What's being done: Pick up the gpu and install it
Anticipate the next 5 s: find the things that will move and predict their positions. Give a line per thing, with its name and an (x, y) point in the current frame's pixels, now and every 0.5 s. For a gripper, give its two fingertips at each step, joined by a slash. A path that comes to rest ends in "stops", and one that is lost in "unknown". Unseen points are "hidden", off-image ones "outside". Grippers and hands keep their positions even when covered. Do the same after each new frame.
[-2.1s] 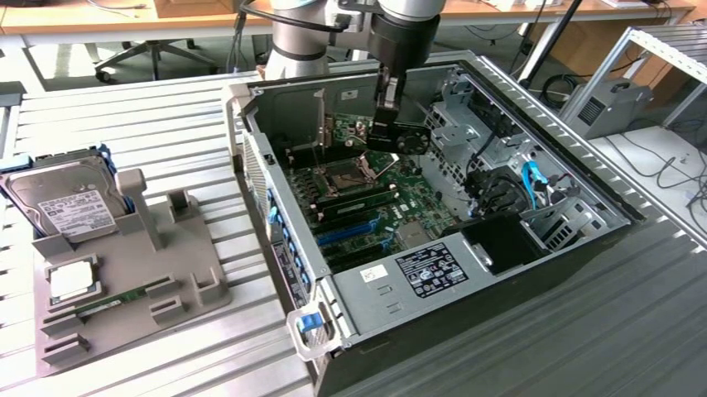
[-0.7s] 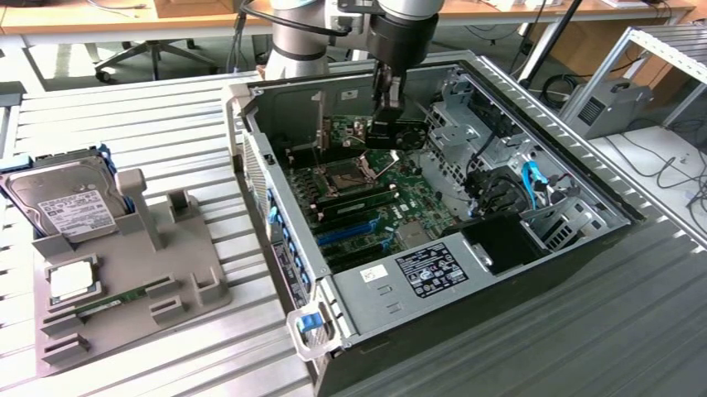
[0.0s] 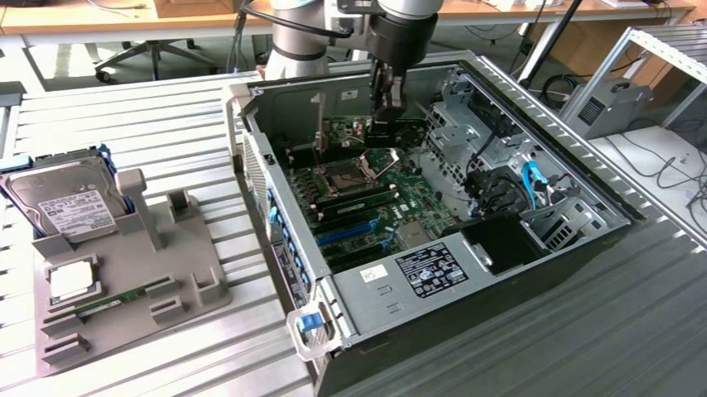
gripper: (375, 122)/(376, 130) (374, 121)/(376, 129) (373, 121)/(375, 128) (372, 120)/(375, 128) (371, 120)/(374, 128) (370, 119)/(374, 127) (369, 119)/(373, 127) (368, 118)/(373, 126) (362, 119)/(366, 126) stops

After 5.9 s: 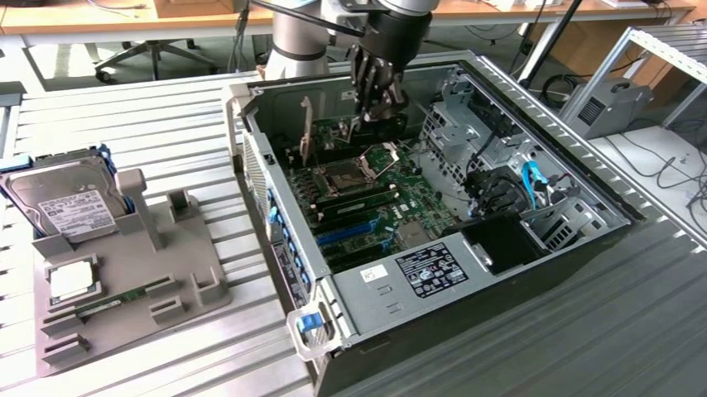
graphics card with black fan and metal bracket: (357, 131) (357, 133) (358, 134) (359, 134) (360, 136) (361, 136) (363, 140) (367, 144) (371, 152) stops
gripper: (359, 120)/(363, 128) (360, 122)/(364, 130) (360, 123)/(364, 130) (361, 123)/(365, 131) (361, 124)/(365, 132) (362, 126)/(366, 133) (363, 127)/(367, 134) (365, 130)/(369, 138) (374, 143)/(378, 151) stops

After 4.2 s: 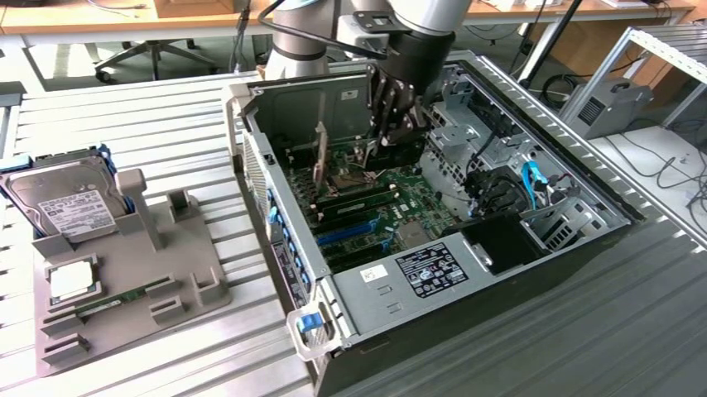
graphics card with black fan and metal bracket: (373, 156) (374, 156) (375, 157) (376, 159) (376, 161) (377, 162) (378, 164) (379, 165) stops
gripper: (375, 144)/(379, 152) (376, 146)/(380, 154) (376, 146)/(381, 154) (377, 148)/(382, 156) (378, 150)/(383, 158) (379, 151)/(384, 159) (380, 152)/(385, 160) (381, 153)/(386, 161) stops

